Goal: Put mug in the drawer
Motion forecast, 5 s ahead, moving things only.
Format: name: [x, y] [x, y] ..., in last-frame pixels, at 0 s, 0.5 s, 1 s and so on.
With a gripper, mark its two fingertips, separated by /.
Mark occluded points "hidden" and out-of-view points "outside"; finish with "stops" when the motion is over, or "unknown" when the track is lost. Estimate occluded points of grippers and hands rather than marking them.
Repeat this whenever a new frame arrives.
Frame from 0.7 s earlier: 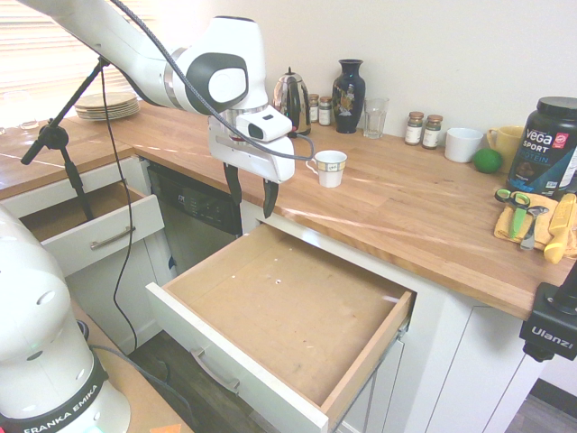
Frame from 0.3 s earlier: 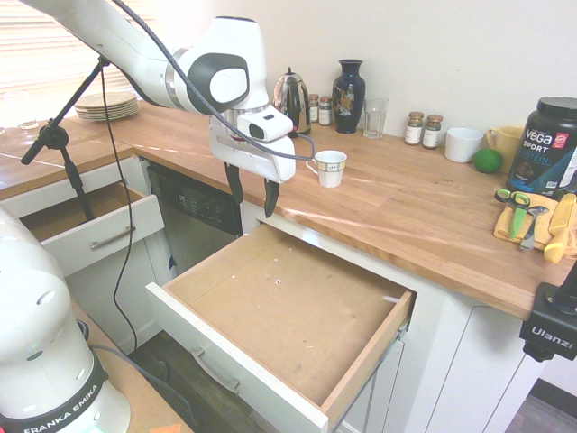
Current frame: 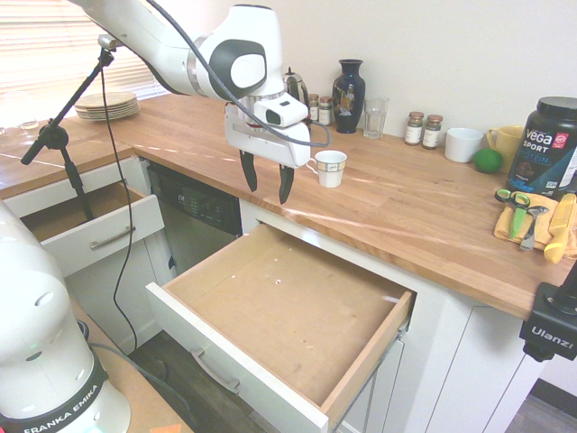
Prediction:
gripper: [284, 200]/[257, 189] [318, 168]/[292, 161] [335, 148]/[310, 142] [335, 148]/[311, 143] [333, 161]/[310, 155] [333, 168]/[310, 161] [331, 173]/[308, 166] [331, 174]/[308, 167] [330, 172]/[315, 168] [326, 172]/[320, 170] [322, 171]/[322, 171]

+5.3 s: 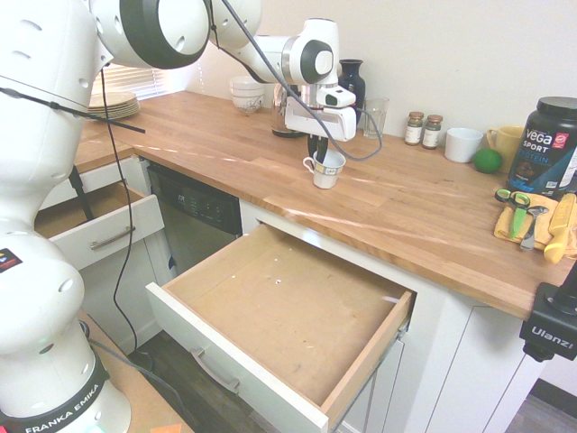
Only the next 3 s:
white patterned mug: [326, 169] [321, 164] [306, 175] [290, 211] [281, 260] [287, 309] [289, 323]
gripper: [318, 165]/[318, 165] [314, 158]/[314, 158] [298, 171]/[298, 171] [281, 205]/[281, 205] [271, 254]/[271, 254] [277, 304]/[277, 304] [280, 317]/[280, 317]

